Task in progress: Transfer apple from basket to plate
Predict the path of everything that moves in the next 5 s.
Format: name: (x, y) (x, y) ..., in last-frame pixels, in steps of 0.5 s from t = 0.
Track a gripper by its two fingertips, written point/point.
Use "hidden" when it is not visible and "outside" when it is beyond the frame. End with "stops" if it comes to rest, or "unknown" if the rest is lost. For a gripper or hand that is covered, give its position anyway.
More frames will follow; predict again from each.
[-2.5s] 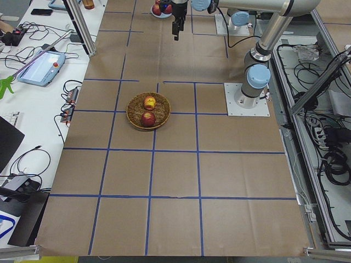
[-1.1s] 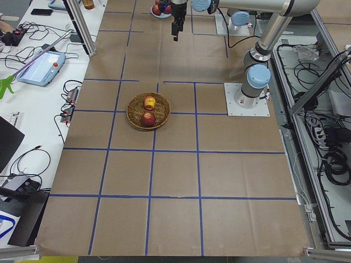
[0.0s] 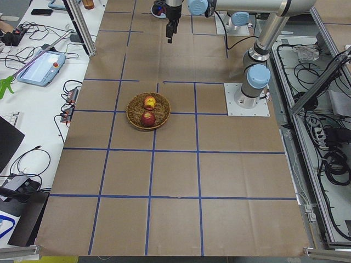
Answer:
red-yellow apple: (150, 102) (150, 102) (150, 102) (150, 102) (148, 99) (147, 93) (147, 78) (151, 57) (154, 55) (157, 53) (160, 52)
robot's left gripper: (170, 44)/(174, 35) (162, 67)/(168, 57) (147, 94)/(154, 83) (144, 106)/(150, 95) (146, 108)/(152, 97) (146, 104)/(149, 97) (141, 80)/(144, 74) (150, 57)/(152, 52) (156, 53)/(157, 48) stops

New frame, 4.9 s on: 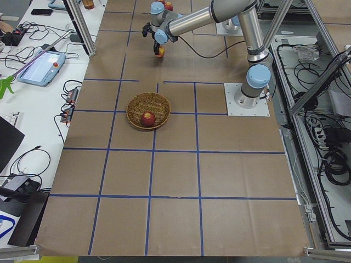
red-yellow apple: (160, 51) (159, 52) (159, 52) (159, 53) (159, 53) (159, 53) (159, 51) (156, 41) hidden hidden hidden
robot's left gripper: (157, 55)/(159, 50) (156, 55)/(159, 46) (150, 52)/(154, 43) (150, 60)/(154, 49) (154, 61)/(157, 50) (162, 57)/(165, 46) (160, 55)/(162, 44) (159, 58)/(160, 47) (156, 48)/(157, 37) (153, 51)/(154, 40) (155, 54)/(156, 43)
robot's right gripper: outside outside outside (162, 9)/(162, 1) (157, 38)/(158, 29) (158, 53)/(159, 44) (159, 58)/(159, 50) (156, 52)/(157, 46) (156, 18)/(157, 13) outside outside

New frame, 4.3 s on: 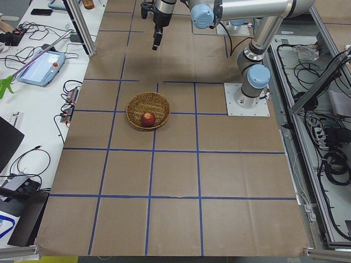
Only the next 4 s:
robot's left gripper: (154, 50)/(155, 39) (155, 52)/(155, 41) (157, 55)/(157, 45) (156, 55)/(157, 44) (167, 54)/(168, 43) (175, 50)/(177, 40) (175, 47)/(177, 36) (175, 45)/(177, 35) (175, 44)/(177, 34)
robot's right gripper: (160, 2)/outside outside outside (163, 3)/outside (163, 3)/outside outside outside outside outside

